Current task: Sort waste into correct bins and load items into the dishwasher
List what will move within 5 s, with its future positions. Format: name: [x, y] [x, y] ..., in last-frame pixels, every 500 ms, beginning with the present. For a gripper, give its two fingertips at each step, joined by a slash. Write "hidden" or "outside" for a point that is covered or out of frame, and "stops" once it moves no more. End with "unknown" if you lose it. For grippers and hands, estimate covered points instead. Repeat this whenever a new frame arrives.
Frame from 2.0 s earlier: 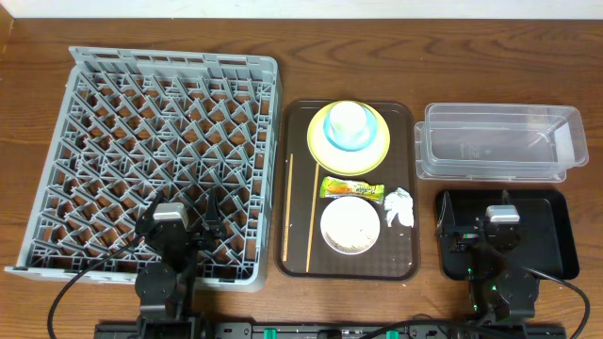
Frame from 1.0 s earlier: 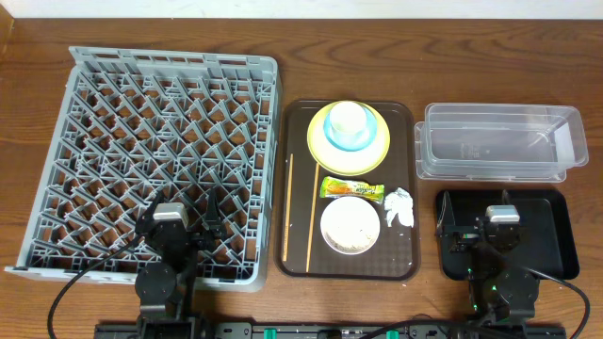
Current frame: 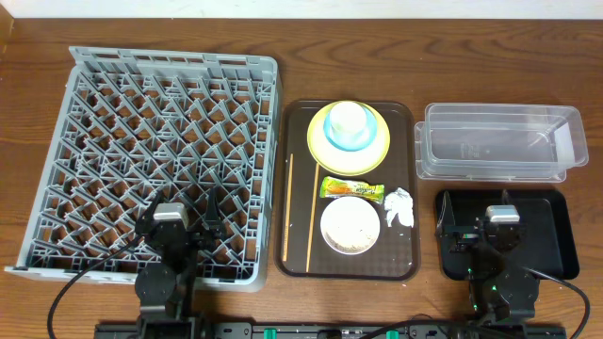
left gripper: [158, 192]/[212, 192] [138, 165]/[203, 178] [241, 137]/[229, 177] [259, 175]/[260, 201] [288, 217]/[297, 242] [300, 240]/[320, 245] [294, 220]/[314, 229] [250, 178]/[277, 197] [197, 194]/[227, 213] stops
right gripper: [446, 192]/[506, 191] [446, 192]/[506, 191] [446, 192]/[506, 191] [446, 192]/[506, 191] [446, 192]/[506, 191] [446, 192]/[506, 191] [446, 192]/[506, 191] [438, 196]/[494, 191] [423, 207]/[460, 189] [434, 205]/[427, 177] [419, 194]/[414, 179]

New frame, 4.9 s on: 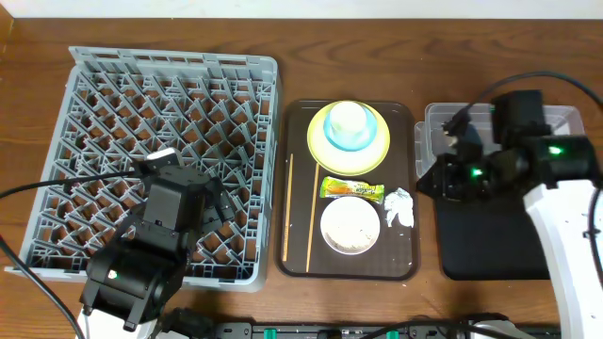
green and orange snack wrapper: [351, 189] [351, 189] [351, 189] [351, 189] [351, 189] [351, 189] [351, 185] [339, 166] [405, 106] [445, 116] [484, 126]
white bowl: [350, 225] [350, 225] [350, 225] [330, 243] [323, 248] stops
rice food scraps: [351, 229] [351, 229] [351, 229] [332, 247] [325, 251] stops
right gripper: [426, 194]/[420, 183] [390, 195]/[389, 165] [375, 210]/[380, 184] [353, 232]/[364, 211] [346, 224]/[365, 202] [356, 214]/[368, 193] [357, 199]/[362, 188] [343, 175]/[349, 169] [400, 122]/[409, 117] [440, 132]/[448, 127] [479, 141]/[488, 137]

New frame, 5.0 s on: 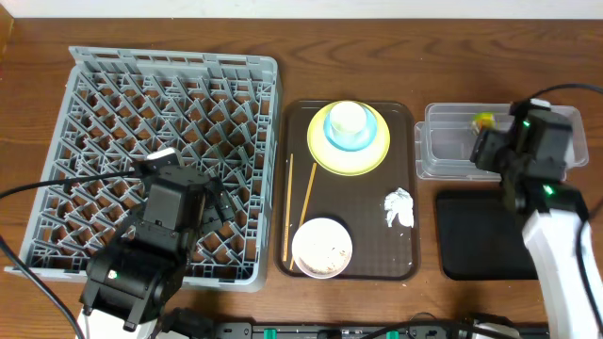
green and orange snack wrapper: [484, 126] [477, 134] [469, 142] [467, 143] [467, 143] [467, 144] [465, 144] [465, 144] hidden [465, 145] [465, 145]
crumpled white napkin: [399, 207] hidden hidden [399, 207] [393, 208] hidden hidden hidden [500, 143] stops
right gripper: [479, 141]/[488, 137] [436, 177]/[453, 170] [394, 213]/[417, 203] [382, 218]/[407, 207] [381, 214]/[398, 207] [424, 183]/[436, 179] [484, 140]/[495, 140] [466, 142]/[473, 129] [406, 181]/[402, 163] [334, 237]/[327, 215] [307, 261]/[303, 245]

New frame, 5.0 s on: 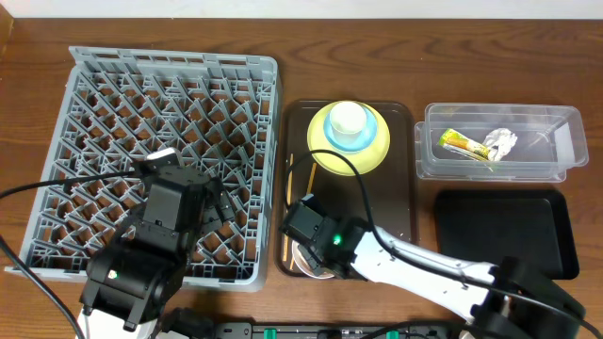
white bowl: [322, 248] [344, 225] [380, 204] [380, 205] [381, 205] [383, 211] [387, 215] [407, 210] [478, 202] [513, 203] [517, 205]
rice food scraps: hidden [345, 229] [381, 208] hidden hidden hidden hidden hidden [481, 210] hidden hidden
right gripper: [307, 261]/[303, 245] [349, 233]/[354, 226] [371, 212]/[379, 206] [366, 226]/[378, 217] [361, 241]/[377, 227] [363, 243]/[378, 230] [364, 238]/[375, 230] [380, 224]/[388, 218] [457, 195]/[460, 186] [505, 195]/[508, 187] [513, 199]/[517, 192]

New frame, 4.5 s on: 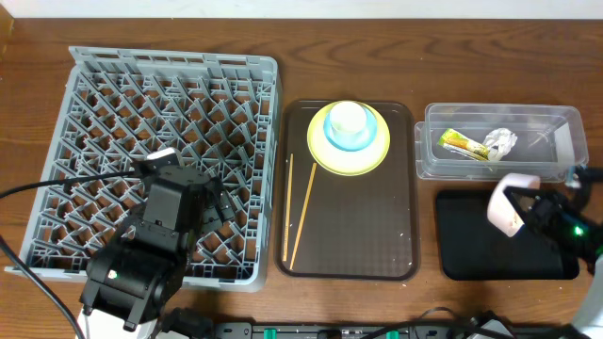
white bowl: [513, 203] [517, 205] [521, 207] [524, 208] [526, 208] [517, 207] [463, 206] [410, 204] [374, 209] [367, 218] [367, 218]
right gripper: [505, 195]/[508, 187] [513, 199]/[517, 192] [521, 203]/[526, 196] [528, 206]/[534, 199] [530, 205]/[536, 198] [520, 203]/[526, 197] [461, 203]/[466, 196] [402, 202]/[405, 195] [357, 215]/[363, 209] [345, 236]/[355, 231] [377, 232]/[393, 224]

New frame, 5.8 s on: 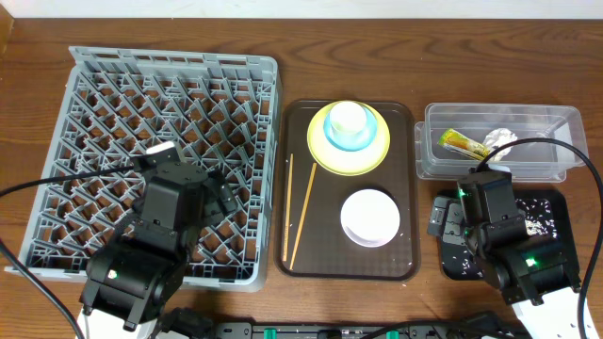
left gripper: [201, 188]/[232, 204] [255, 213]/[292, 223] [292, 218]/[335, 224] [298, 214]/[334, 224] [299, 206]/[332, 217] [301, 205]/[331, 218] [303, 207]/[331, 220] stops

